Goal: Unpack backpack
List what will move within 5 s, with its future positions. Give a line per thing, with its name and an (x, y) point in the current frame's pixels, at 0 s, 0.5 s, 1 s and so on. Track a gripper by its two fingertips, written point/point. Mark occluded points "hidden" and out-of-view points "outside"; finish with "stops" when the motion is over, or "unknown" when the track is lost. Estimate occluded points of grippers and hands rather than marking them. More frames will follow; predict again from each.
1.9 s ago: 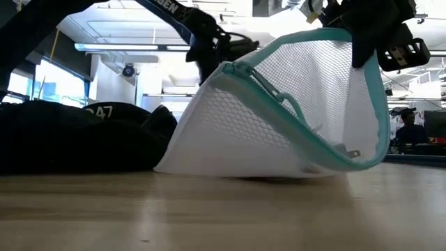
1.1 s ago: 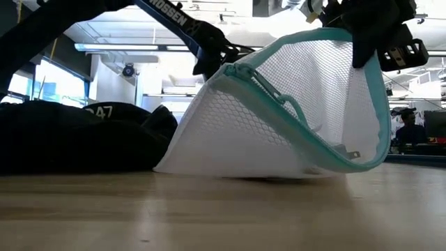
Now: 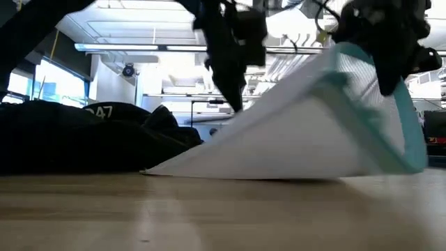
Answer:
white mesh zipper pouch with teal trim: (317, 125) (337, 132) (351, 137) (355, 148) (355, 162) (348, 156) (329, 142) (311, 127) (273, 119) (261, 114) (280, 116)
black pen: (220, 119) (211, 77) (186, 42) (128, 16) (84, 1) hidden hidden hidden hidden (193, 15) (276, 44)
robot's left gripper: (239, 115)/(239, 115) (241, 57)/(241, 57) (225, 36)/(225, 36) (166, 12)/(166, 12) outside outside outside outside outside outside (312, 21)/(312, 21)
robot's right gripper: (384, 96)/(384, 96) (323, 107)/(323, 107) (369, 101)/(361, 109) (415, 46)/(390, 55) outside/(441, 46) (442, 146)/(401, 135) outside/(407, 147) (343, 84)/(340, 84) (220, 85)/(220, 85) (218, 67)/(218, 67) (246, 76)/(246, 76)

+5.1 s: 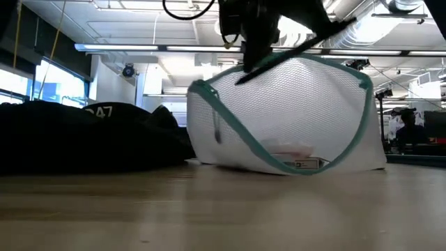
white mesh zipper pouch with teal trim: (284, 117) (291, 115) (289, 117) (284, 117) (277, 117) (274, 116) (275, 114) (273, 112) (277, 110) (290, 108) (295, 108)
black pen: (296, 51) (303, 98) (308, 115) hidden hidden hidden (291, 149) (294, 149) (300, 150) (304, 150) (306, 150)
robot's left gripper: (325, 28)/(325, 28) (327, 87)/(327, 87) (329, 107)/(329, 107) (325, 81)/(333, 85) (248, 60)/(254, 60) outside (196, 28)/(219, 20) (199, 77)/(216, 79) (203, 84)/(203, 84) (191, 70)/(191, 70) (186, 62)/(186, 62)
robot's right gripper: (247, 73)/(247, 73) (258, 44)/(258, 44) (265, 36)/(265, 36) (259, 39)/(259, 39) (241, 68)/(241, 68) (234, 61)/(234, 61) (232, 56)/(232, 56) (235, 45)/(235, 45) (236, 47)/(236, 47) (243, 14)/(241, 23) outside

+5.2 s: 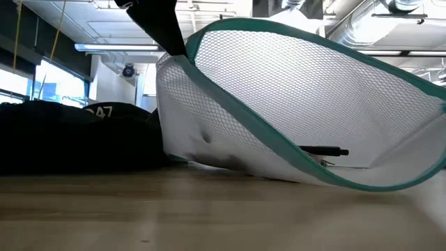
white mesh zipper pouch with teal trim: (296, 108) (287, 115) (281, 119) (295, 114) (308, 110) (310, 107) (303, 101) (296, 83) (315, 97) (334, 110) (330, 102)
black pen: (307, 150) (301, 150) (300, 149) (320, 150) (340, 150) (348, 151) (348, 151) hidden hidden hidden hidden
robot's left gripper: (186, 62)/(186, 62) (184, 63)/(184, 63) (180, 65)/(180, 65) (184, 32)/(184, 32) (202, 37)/(202, 37) (200, 36)/(200, 36) (195, 31)/(195, 31) (193, 2)/(193, 2) (217, 19)/(216, 15) (219, 18)/outside (273, 73)/(276, 73)
robot's right gripper: outside (426, 101)/(419, 110) (399, 135)/(402, 133) (383, 78)/(383, 78) (370, 32)/(370, 33) outside/(419, 59) (445, 163)/outside (417, 17)/(417, 17) (384, 82)/(384, 82) (370, 88)/(370, 88) (368, 82)/(368, 82)

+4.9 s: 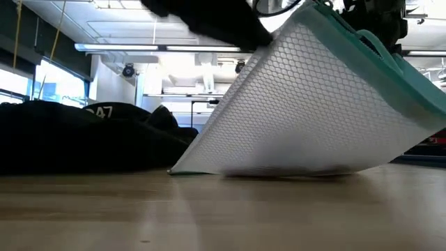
white mesh zipper pouch with teal trim: (328, 103) (341, 96) (321, 78) (286, 90) (285, 87) (282, 88) (282, 93) (277, 93) (276, 99) (279, 105) (289, 112)
robot's left gripper: (269, 51)/(271, 45) (309, 63)/(328, 60) outside (249, 28)/(249, 28) (256, 26)/(256, 26) (265, 10)/(265, 10) (251, 32)/(251, 32) (235, 30)/(235, 27) (215, 14)/outside (248, 6)/outside (273, 35)/(291, 21)
robot's right gripper: (367, 82)/(367, 82) (368, 82)/(368, 82) (368, 87)/(368, 87) (349, 17)/(340, 38) outside outside/(304, 14) outside outside outside outside outside

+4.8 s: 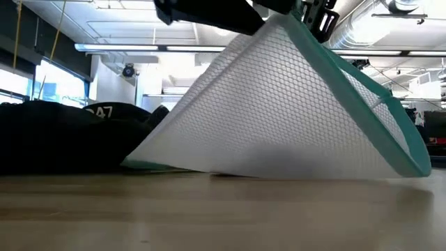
white mesh zipper pouch with teal trim: (289, 112) (289, 112) (295, 116) (279, 107) (258, 95) (234, 85) (201, 85) (186, 85) (184, 86) stops
robot's left gripper: (267, 28)/(289, 7) (277, 16)/outside (272, 26)/(288, 23) (303, 73)/(329, 80) (314, 45)/(315, 45) outside outside outside outside stops
robot's right gripper: outside outside outside outside outside (369, 35)/(369, 35) outside/(265, 3) outside/(244, 13) outside/(249, 8) outside/(257, 0) outside

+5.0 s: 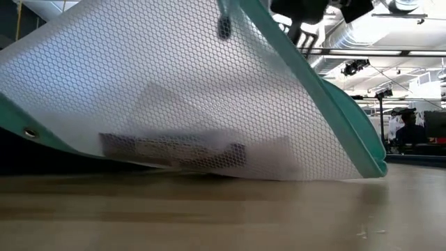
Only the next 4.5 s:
white mesh zipper pouch with teal trim: (183, 86) (183, 86) (183, 86) (185, 80) (187, 75) (189, 71) (196, 75) (202, 80) (222, 112) (264, 187)
robot's right gripper: outside outside/(267, 11) (246, 12)/(247, 41) outside/(231, 18) (225, 0)/(225, 9) (256, 66)/(256, 66) (343, 69)/(343, 69) outside outside outside

